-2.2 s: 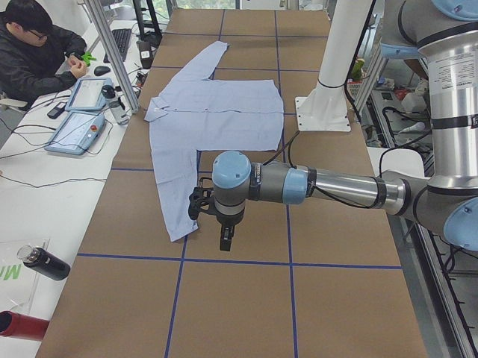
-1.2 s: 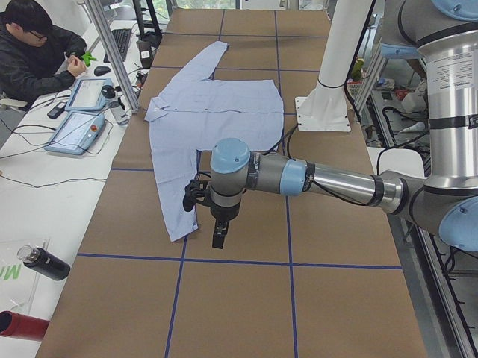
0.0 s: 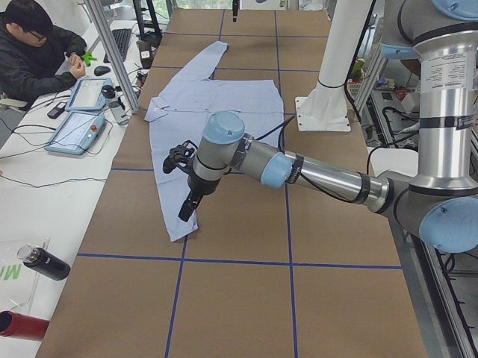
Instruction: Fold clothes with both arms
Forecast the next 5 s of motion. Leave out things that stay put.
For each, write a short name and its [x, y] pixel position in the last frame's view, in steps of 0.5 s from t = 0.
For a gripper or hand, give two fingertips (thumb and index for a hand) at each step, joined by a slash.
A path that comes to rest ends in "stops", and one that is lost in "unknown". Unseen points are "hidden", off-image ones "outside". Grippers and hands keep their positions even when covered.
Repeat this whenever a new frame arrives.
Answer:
hand on the left: [75, 59]/[73, 55] [78, 61]/[78, 58] [80, 62]/[82, 61] [82, 64]/[87, 63] stops
robot's right gripper: [235, 22]/[235, 16] [231, 34]/[229, 27] [230, 39]/[228, 33] [231, 43]/[228, 37] [229, 44]/[227, 39] [229, 45]/[227, 40] [228, 46]/[225, 42] [226, 46]/[225, 43] [225, 44]/[225, 44] [225, 42]/[225, 42] [225, 40]/[225, 38]

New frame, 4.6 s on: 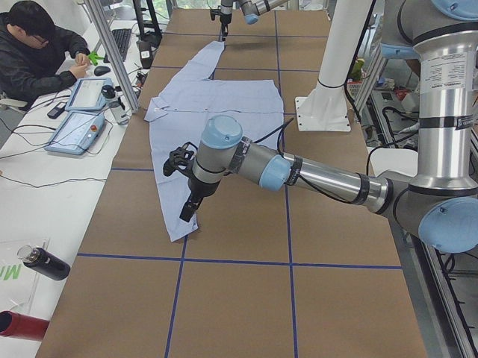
robot's right gripper: [224, 41]/[224, 41] [225, 40]/[225, 37] [224, 41]/[225, 39] [222, 42]/[224, 40] [223, 44]/[224, 42] [223, 45]/[224, 43] [222, 45]/[222, 45] [217, 41]/[218, 41] [204, 37]/[204, 37] [192, 49]/[192, 49] [180, 63]/[180, 62]

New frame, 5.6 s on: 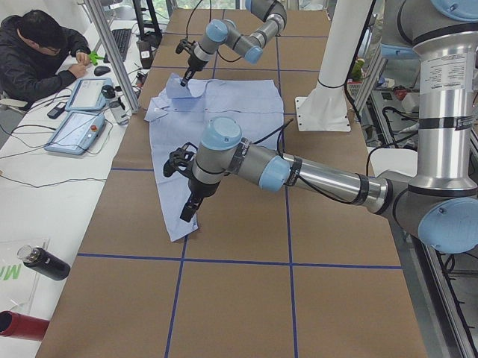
robot's left gripper: [186, 219]/[200, 198] [187, 219]/[201, 198] [189, 217]/[203, 195] [186, 209]/[202, 190] [179, 220]/[192, 199] [179, 230]/[188, 209] [181, 231]/[188, 210] [184, 231]/[191, 211] [186, 232]/[193, 212] [188, 233]/[195, 213] [189, 233]/[195, 216]
robot's right gripper: [183, 86]/[183, 86] [185, 101]/[187, 97] [183, 102]/[190, 92] [191, 81]/[196, 70] [208, 47]/[209, 37] [223, 23]/[220, 14] [230, 15]/[226, 7] stops

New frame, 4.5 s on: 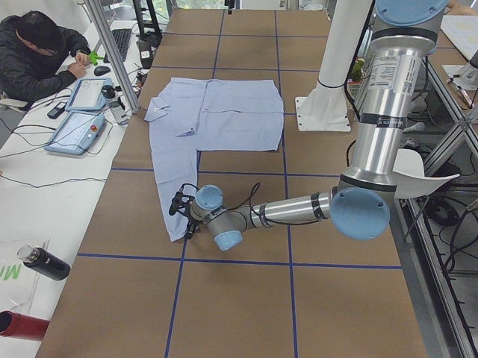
light blue shirt: [207, 131] [207, 131] [207, 130] [208, 128] [210, 125] [212, 121] [214, 118] stops
robot's left gripper: [188, 233]/[195, 213] [189, 233]/[195, 216] [192, 225]/[193, 223] [190, 207]/[190, 207] [180, 164]/[181, 164] [185, 118]/[185, 118] [193, 91]/[193, 91] [201, 79]/[201, 79] [205, 77]/[205, 73] [210, 73]/[208, 60] [205, 89]/[205, 75]

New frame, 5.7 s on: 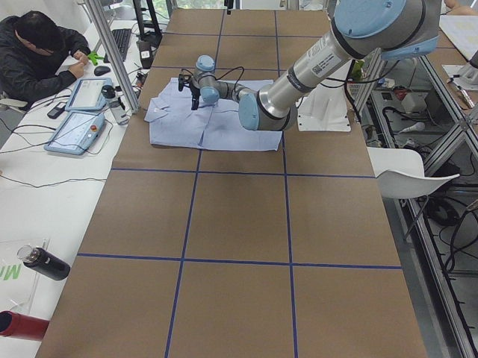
robot's left gripper: [193, 110]/[194, 96] [195, 108]/[196, 94] [200, 108]/[201, 95] [205, 107]/[205, 93] [210, 95]/[210, 82] [221, 83]/[220, 68] [226, 77]/[225, 62] [235, 78]/[235, 63] [244, 95]/[247, 80] [252, 118]/[256, 102] [257, 140]/[258, 124]
robot's right gripper: [229, 15]/[226, 7] [229, 15]/[226, 7] [229, 16]/[226, 8] [229, 16]/[226, 8] [229, 16]/[226, 8] [229, 16]/[227, 8] [229, 16]/[227, 8] [229, 29]/[229, 23] [242, 47]/[243, 42] [256, 63]/[257, 57] [259, 66]/[259, 59]

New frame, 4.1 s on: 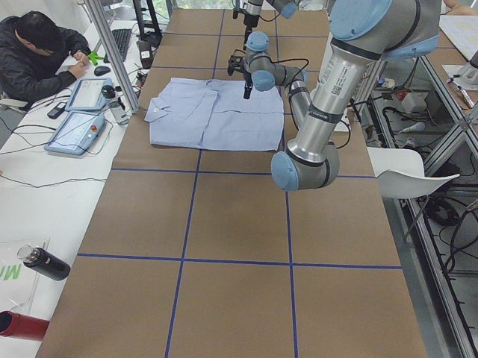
robot's left gripper: [246, 99]/[249, 83] [252, 123]/[256, 106] [259, 142]/[259, 126] [262, 148]/[261, 133] [265, 148]/[264, 137] [268, 150]/[267, 140] [271, 152]/[270, 141] [274, 150]/[273, 142] [274, 148]/[274, 145] [274, 147]/[274, 146] [274, 142]/[274, 142]
robot's right gripper: [245, 51]/[246, 45] [257, 65]/[258, 58] stops

